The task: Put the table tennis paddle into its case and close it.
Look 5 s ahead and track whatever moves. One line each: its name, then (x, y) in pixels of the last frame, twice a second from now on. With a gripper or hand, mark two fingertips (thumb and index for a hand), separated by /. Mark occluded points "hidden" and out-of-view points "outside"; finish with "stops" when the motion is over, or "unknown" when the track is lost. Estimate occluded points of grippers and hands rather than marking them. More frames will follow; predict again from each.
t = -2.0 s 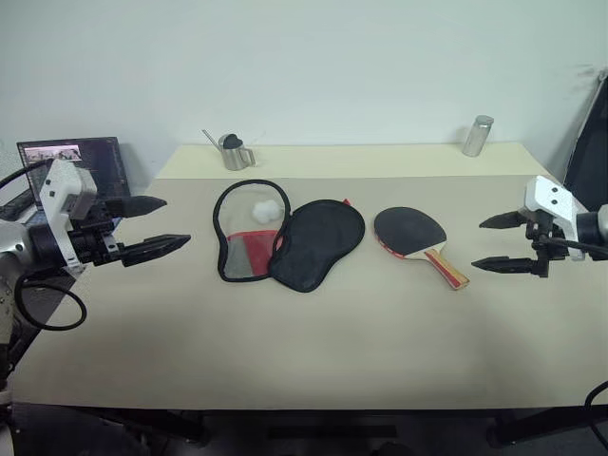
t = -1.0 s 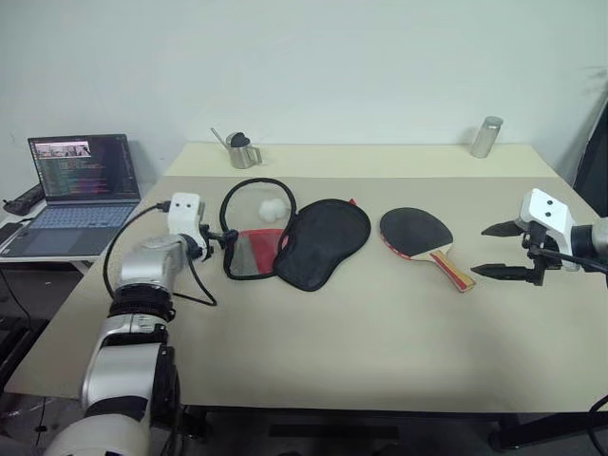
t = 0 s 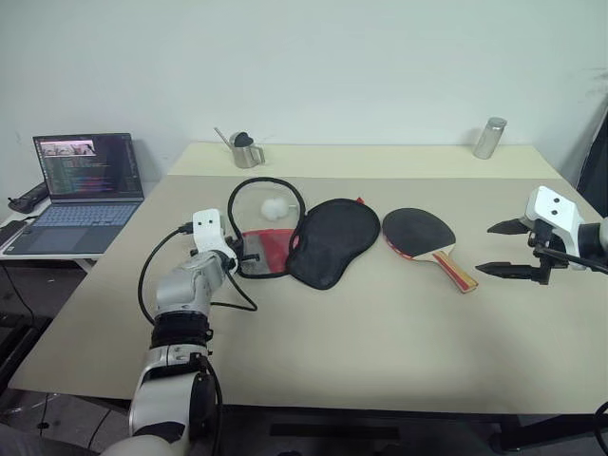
black and red paddle case: (301, 234) (294, 227) (287, 220) (312, 215) (317, 219) (321, 223) (319, 229) (315, 232) (310, 232) (304, 233) (298, 234)
table tennis paddle: (426, 243) (427, 243) (430, 244) (430, 244) (430, 244) (430, 244) (428, 244) (424, 243) (422, 242) (422, 235) (401, 206)
white plush keychain: (275, 208) (273, 207) (269, 204) (271, 204) (273, 204) (275, 204) (272, 205) (270, 206) (266, 207) (259, 208) (253, 209)
left gripper: (236, 241)/(241, 244) (230, 230)/(235, 232) (231, 227)/(235, 230) (269, 224)/(275, 228) (276, 229)/(285, 235) (283, 235)/(295, 242) (270, 240)/(288, 249) (264, 237)/(290, 250) (265, 235)/(290, 263) (269, 237)/(293, 267) (271, 238)/(295, 269)
right gripper: (486, 231)/(475, 267) (489, 231)/(478, 267) (493, 231)/(483, 268) (502, 228)/(491, 267) (500, 229)/(489, 268) (499, 230)/(487, 269) (493, 232)/(480, 268) (467, 238)/(447, 265) (444, 239)/(427, 271) (444, 245)/(427, 261) (420, 229)/(406, 233)
human hand: outside outside outside outside outside outside outside (2, 262)/(39, 286) (5, 255)/(56, 280) outside outside

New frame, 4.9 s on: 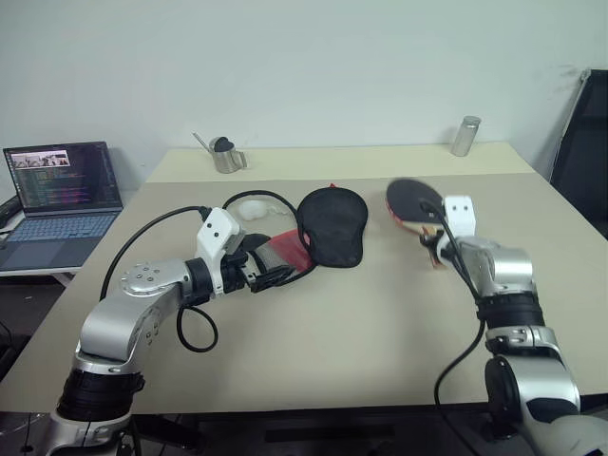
black and red paddle case: (298, 234) (297, 234) (289, 236) (287, 237) (287, 237) (289, 235) (290, 235) (297, 234) (301, 228) (335, 226) (338, 224)
table tennis paddle: (417, 213) (336, 181) (317, 198) (322, 207) (324, 217) (326, 220) (328, 220) (335, 219) stops
left gripper: (271, 237)/(295, 269) (273, 239)/(298, 270) (274, 245)/(298, 277) (268, 250)/(294, 281) (266, 251)/(293, 281) (258, 244)/(288, 271) (220, 251)/(249, 257) (222, 252)/(239, 256) (250, 242)/(262, 247) (323, 212)/(333, 212) (298, 207)/(312, 213)
right gripper: (436, 234)/(422, 238) (354, 208)/(341, 213) (335, 228)/(323, 233) (338, 238)/(326, 242) (339, 244)/(326, 248) (335, 232)/(317, 241) (368, 221)/(349, 239) (371, 219)/(354, 251) (377, 211)/(362, 245) (399, 192)/(377, 222) (381, 220)/(374, 229)

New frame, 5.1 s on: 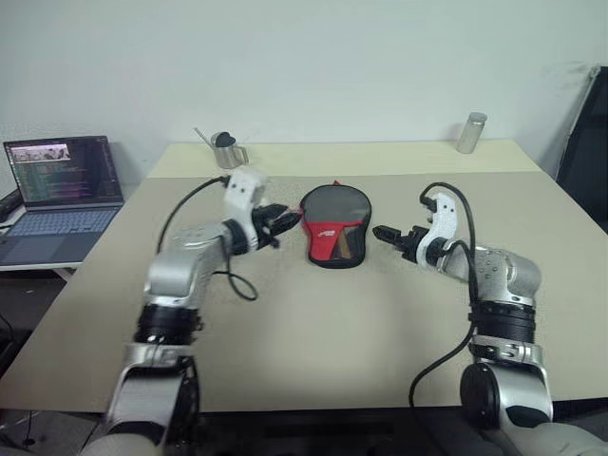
black and red paddle case: (336, 223) (334, 224) (325, 225) (322, 225) (325, 228) (338, 251) (360, 296) (364, 325) stops
table tennis paddle: (336, 218) (334, 218) (325, 219) (323, 219) (325, 222) (339, 244) (361, 289) (365, 314) stops
white plush keychain: (257, 206) (254, 207) (244, 209) (244, 209) (248, 208) (266, 215) (298, 236) (325, 250) stops
left gripper: (288, 207)/(302, 215) (250, 241)/(277, 259) (241, 247)/(270, 267) (240, 244)/(269, 264) (243, 240)/(273, 260) (254, 241)/(282, 262) (274, 242)/(297, 265) (277, 241)/(300, 263) (276, 236)/(299, 256) (286, 236)/(309, 254) (299, 240)/(322, 253)
right gripper: (375, 228)/(372, 232) (356, 237)/(354, 243) (338, 238)/(338, 245) (331, 244)/(333, 252) (339, 257)/(339, 262) (358, 288)/(358, 294) (393, 347)/(393, 352) (397, 382)/(397, 389) (432, 366)/(416, 387) (419, 341)/(402, 369) (383, 315)/(366, 339)

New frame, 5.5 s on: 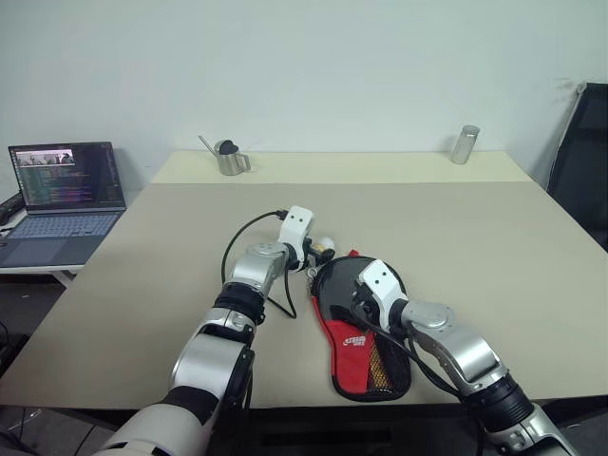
white plush keychain: (323, 250) (324, 253) (324, 255) (319, 252) (336, 244) (359, 235) (380, 230) (373, 241) (367, 247) stops
white handheld controller: hidden hidden hidden hidden hidden hidden (144, 219) (105, 225) (63, 220) hidden hidden
left gripper: (312, 243)/(334, 253) (310, 244)/(330, 251) (314, 249)/(333, 256) (313, 248)/(324, 251) (329, 241)/(340, 242) (353, 234)/(363, 234) (373, 230)/(384, 230) (374, 230)/(380, 249) (366, 227)/(370, 259) (339, 223)/(346, 255) (313, 219)/(322, 251)
right gripper: (348, 290)/(331, 310) (348, 291)/(331, 311) (347, 294)/(330, 314) (346, 294)/(329, 314) (339, 298)/(322, 323) (332, 303)/(315, 334) (326, 308)/(309, 342) (324, 307)/(308, 341) (325, 302)/(309, 336) (341, 280)/(324, 314) (357, 258)/(340, 292)
human hand: outside outside outside outside outside outside (142, 246)/(162, 207) (99, 248)/(135, 214) (53, 237)/(109, 213) outside outside

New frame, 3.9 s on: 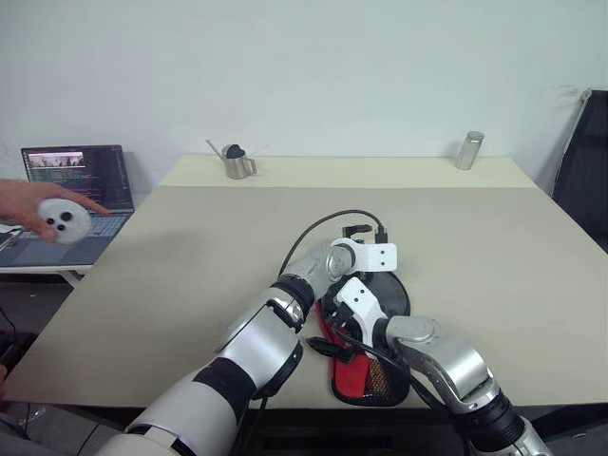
black and red paddle case: (365, 333) (365, 331) (366, 330) (363, 329) (364, 329) (363, 329) (363, 329) (364, 329) (365, 329) (370, 329) (378, 332)
table tennis paddle: (365, 323) (365, 322) (366, 321) (363, 320) (364, 319) (363, 319) (363, 319) (364, 319) (365, 319) (370, 320) (378, 322)
white plush keychain: (367, 247) (366, 247) (366, 247) (363, 247) (364, 246) (363, 246) (354, 247) (347, 248) (370, 243) (402, 246) (446, 272)
white handheld controller: (63, 220) hidden hidden hidden (47, 220) (45, 228) (48, 234) (52, 232) (66, 238) (84, 266) (24, 336)
left gripper: (371, 228)/(375, 260) (345, 224)/(351, 256) (318, 220)/(327, 252) (326, 235)/(338, 267) (350, 262)/(365, 291) (347, 269)/(363, 294) (345, 270)/(362, 294) (346, 270)/(363, 294) (348, 270)/(364, 294) (353, 271)/(369, 295) (360, 272)/(376, 298)
right gripper: (322, 306)/(306, 340) (338, 284)/(321, 318) (354, 263)/(337, 296) (380, 228)/(362, 260) (389, 213)/(380, 247) (377, 223)/(373, 258) (362, 227)/(359, 262) (352, 239)/(351, 256) (375, 238)/(375, 249) (408, 241)/(408, 252) (453, 265)/(455, 278)
human hand: (53, 237)/(109, 213) outside outside outside (22, 243)/(52, 226) (30, 248)/(66, 240) (30, 251)/(67, 244) (34, 248)/(71, 241) (48, 252)/(89, 248) (62, 280)/(108, 279) (17, 368)/(68, 350)

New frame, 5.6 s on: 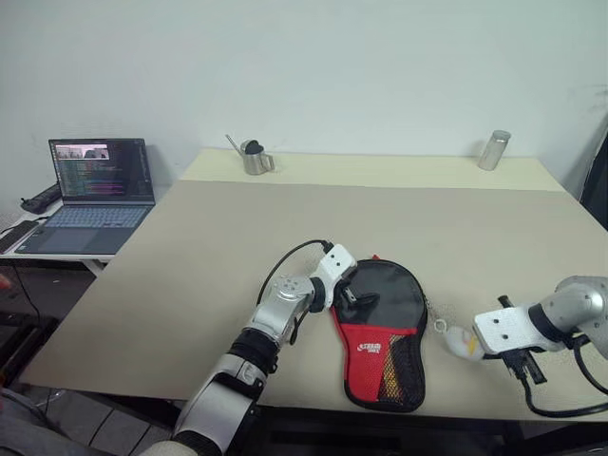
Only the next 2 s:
white plush keychain: (465, 344) (467, 369) hidden (456, 419) (452, 362)
left gripper: (364, 272)/(379, 297) (365, 272)/(380, 297) (362, 272)/(376, 297) (363, 271)/(377, 295) (342, 267)/(362, 296)
right gripper: (473, 337)/(477, 351) (474, 389)/(481, 399) (469, 454)/(478, 454) (466, 411)/(474, 427) (463, 340)/(470, 360)
human hand: (0, 296)/(10, 285) (0, 296)/(13, 286) (0, 300)/(11, 293) (0, 293)/(9, 282) (5, 361)/(23, 379)

